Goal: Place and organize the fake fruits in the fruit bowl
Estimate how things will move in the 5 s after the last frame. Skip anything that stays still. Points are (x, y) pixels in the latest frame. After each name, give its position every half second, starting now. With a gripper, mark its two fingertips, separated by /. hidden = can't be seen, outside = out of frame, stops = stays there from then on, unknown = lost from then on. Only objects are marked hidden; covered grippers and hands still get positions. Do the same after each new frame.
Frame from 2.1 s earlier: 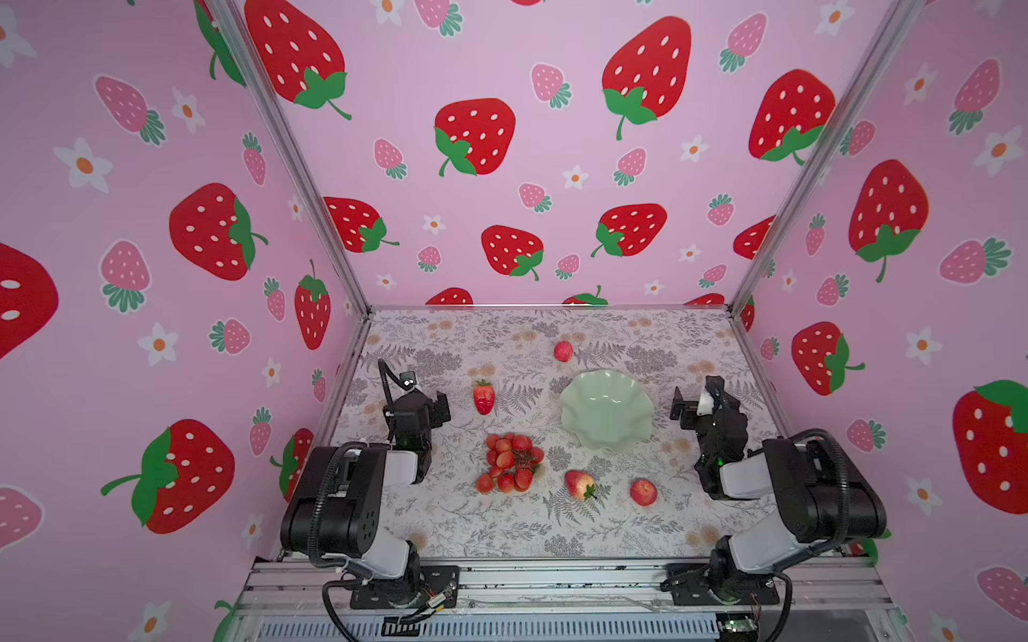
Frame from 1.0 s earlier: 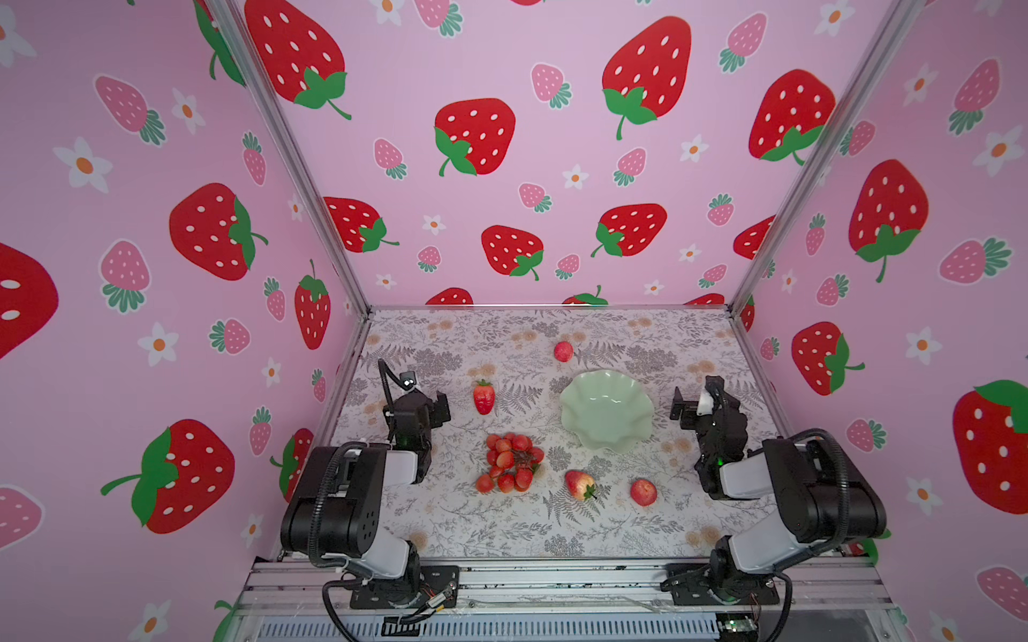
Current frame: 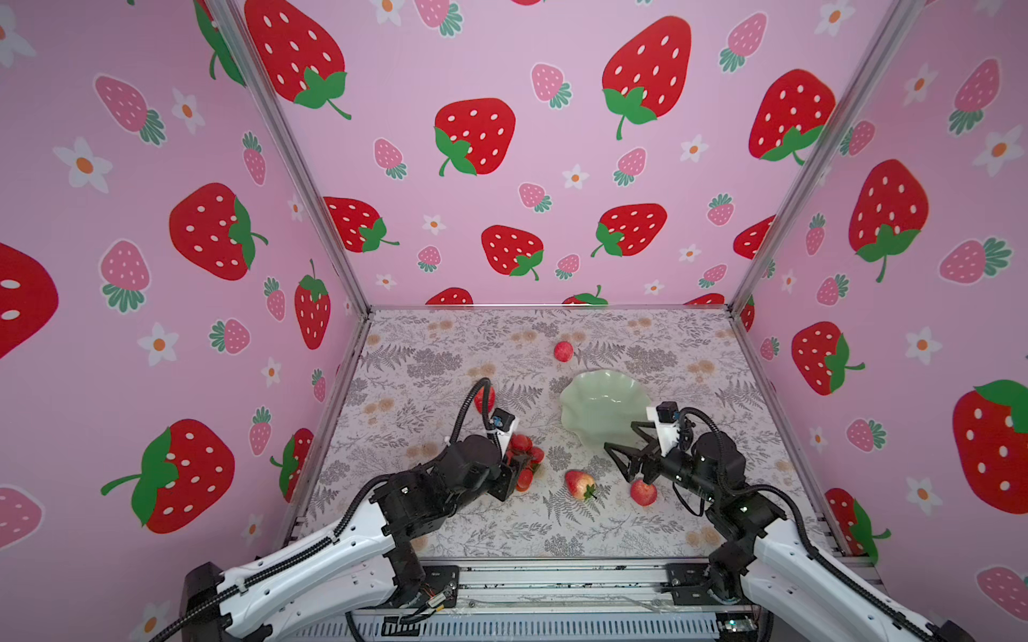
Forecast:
bunch of small red fruits: (511, 462) (511, 462) (511, 462) (523, 456) (567, 424) hidden (599, 414) (598, 417) (598, 417) hidden hidden
robot's left gripper: (505, 447)/(526, 458) (518, 459)/(534, 472) (529, 456)/(537, 462) (527, 445)/(529, 447) (579, 407)/(581, 410) (622, 394)/(624, 397) (617, 397)/(619, 400) (597, 370)/(618, 386) (468, 393)/(493, 393) stops
robot's right gripper: (606, 444)/(630, 425) (595, 476)/(612, 453) (592, 477)/(608, 454) (592, 471)/(609, 449) (626, 430)/(653, 427) (633, 443)/(659, 439) (631, 446)/(658, 443) (619, 446)/(647, 443) (553, 432)/(579, 414) (537, 426)/(563, 409) (536, 425)/(562, 408)

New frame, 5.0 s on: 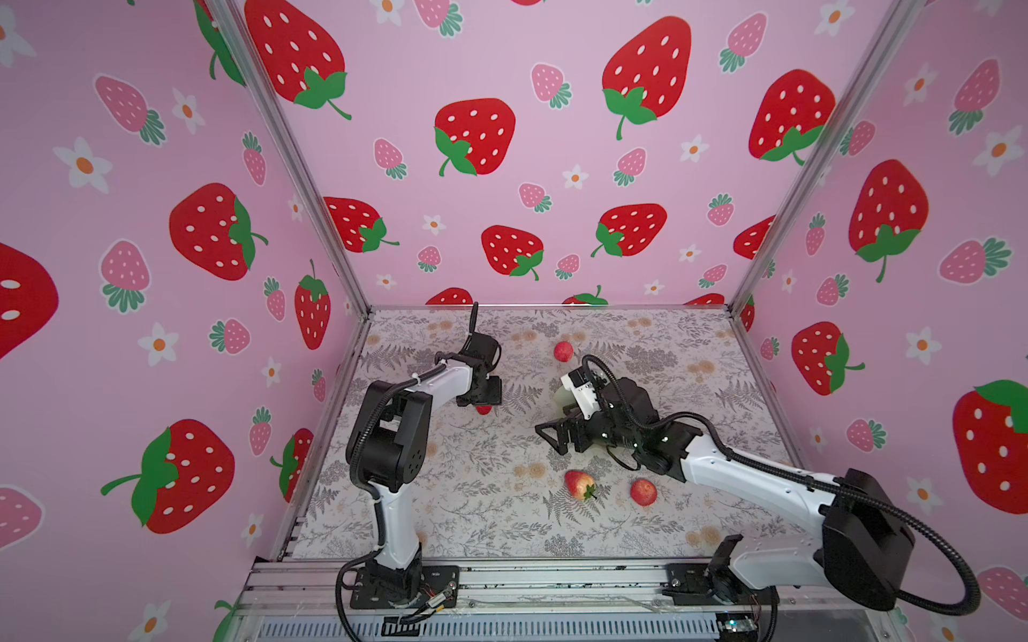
red strawberry: (483, 396) (487, 387) hidden hidden (577, 401) stops
red and yellow strawberry: (581, 485) (581, 485) (581, 485) (581, 485) (581, 485) (581, 485) (581, 485) (581, 485) (581, 485) (578, 480) (582, 445)
robot's left gripper: (473, 400)/(496, 399) (480, 386)/(499, 385) (555, 378)/(575, 381) (568, 395)/(588, 401) (567, 399)/(590, 405) (567, 387)/(592, 395) (550, 458)/(564, 483) (577, 469)/(577, 499) (581, 471)/(579, 503) (585, 471)/(584, 496) (582, 426)/(589, 451)
robot's right gripper: (536, 425)/(562, 408) (579, 421)/(605, 414) (604, 435)/(631, 431) (610, 437)/(638, 435) (611, 437)/(639, 435) (612, 438)/(640, 436) (607, 473)/(631, 471) (609, 473)/(632, 468) (611, 472)/(635, 468) (614, 472)/(638, 469) (613, 459)/(636, 452)

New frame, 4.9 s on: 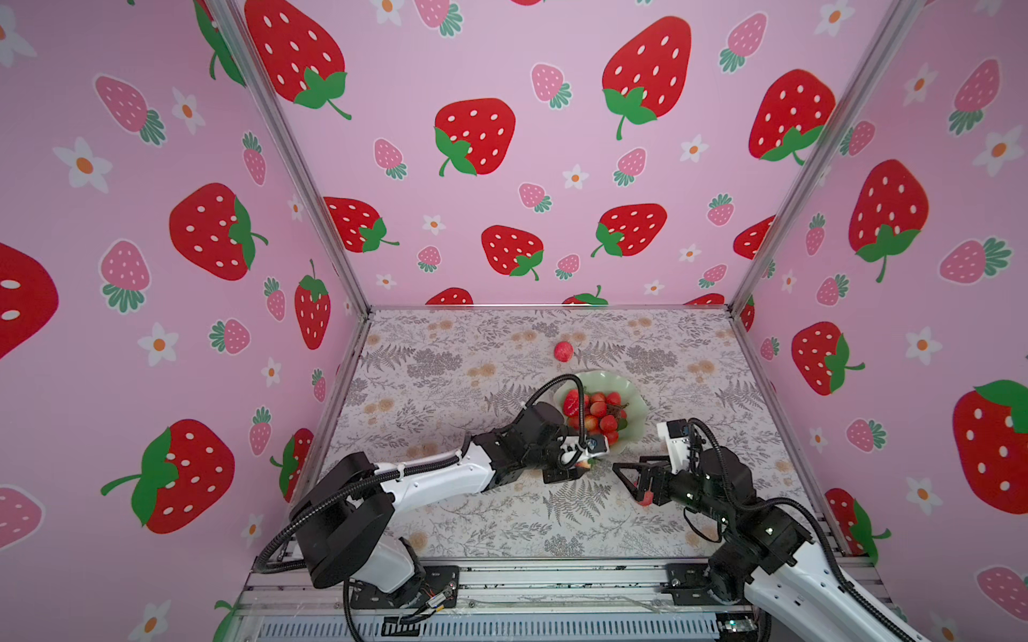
red and yellow strawberry: (577, 462) (604, 374) hidden hidden (602, 384) stops
robot's left gripper: (582, 442)/(587, 468) (599, 363)/(613, 381) (596, 374)/(610, 389) (597, 371)/(614, 388) (595, 356)/(617, 376) (543, 337)/(567, 350) (548, 336)/(572, 345) (555, 339)/(579, 346) (553, 344)/(576, 350) (556, 349)/(573, 353) (551, 350)/(567, 357)
robot's right gripper: (613, 465)/(637, 460) (610, 442)/(634, 435) (617, 432)/(642, 426) (621, 434)/(645, 427) (620, 434)/(645, 428) (611, 405)/(639, 399) (606, 406)/(635, 401) (605, 408)/(634, 403) (608, 406)/(637, 402) (615, 404)/(643, 401) (621, 415)/(648, 411)

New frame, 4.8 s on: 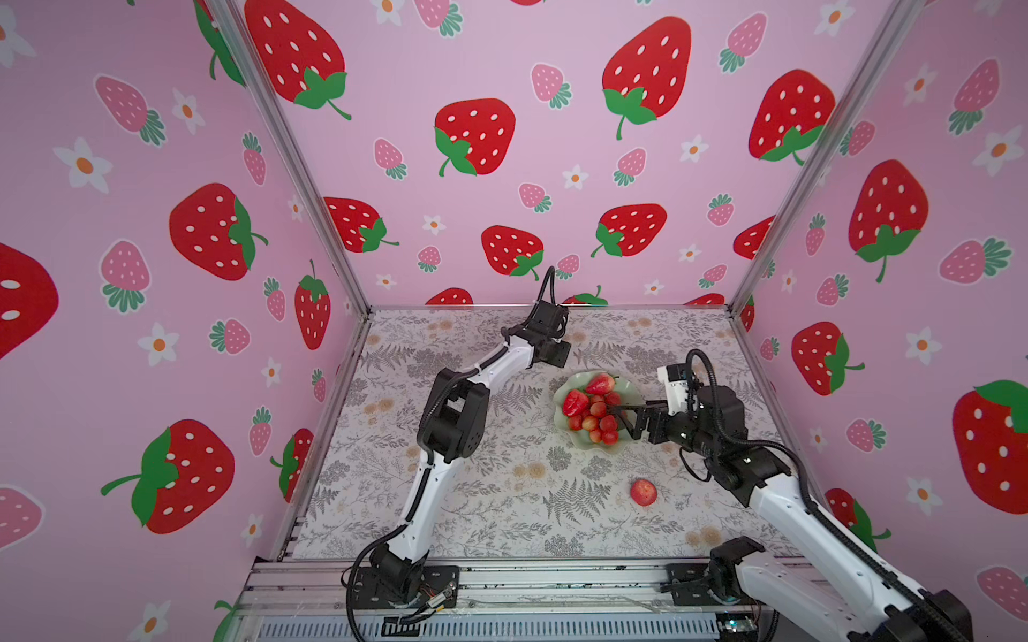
red apple: (642, 491) (642, 491) (642, 491) (642, 491) (642, 491) (642, 491) hidden hidden hidden (651, 423) (640, 413)
robot's left gripper: (552, 350)/(568, 356) (565, 392)/(581, 405) (571, 412)/(586, 425) (572, 415)/(591, 433) (571, 393)/(600, 422) (563, 440)/(581, 482) (558, 446)/(574, 491) (557, 447)/(574, 492) (561, 439)/(578, 483) (559, 407)/(581, 446) (556, 403)/(579, 441)
robot's right gripper: (618, 406)/(645, 402) (619, 435)/(642, 430) (617, 436)/(640, 432) (618, 436)/(641, 432) (623, 446)/(649, 449) (622, 484)/(651, 490) (626, 488)/(652, 495) (628, 484)/(647, 489) (636, 448)/(653, 454) (643, 400)/(660, 405) (630, 395)/(645, 398)

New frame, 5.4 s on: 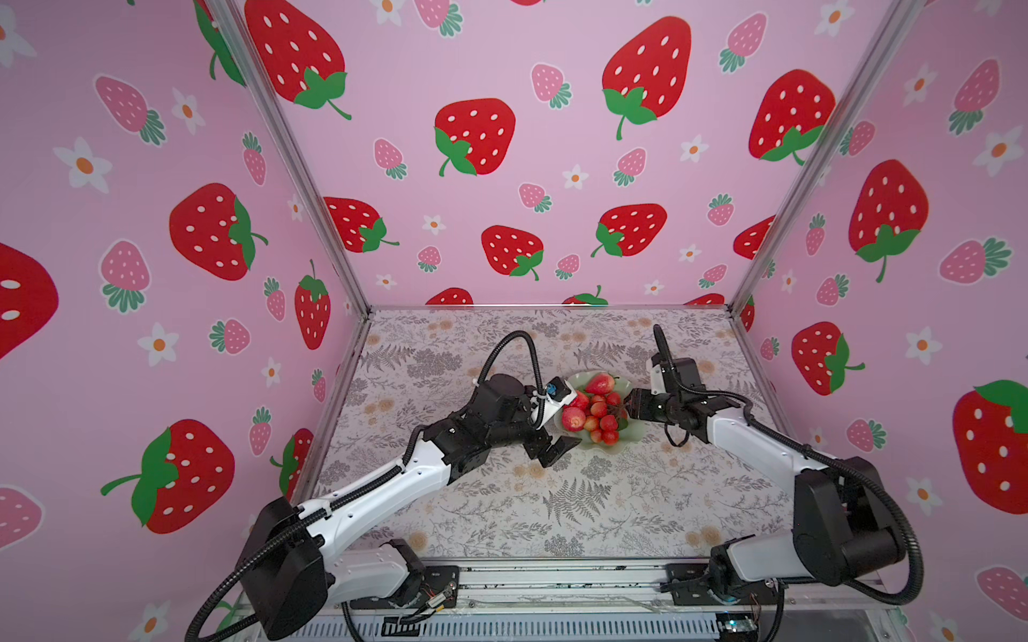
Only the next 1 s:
robot's left gripper: (556, 403)/(579, 441) (555, 403)/(579, 440) (464, 371)/(504, 386)
robot's right gripper: (626, 395)/(645, 399) (627, 390)/(651, 394) (696, 364)/(733, 379)

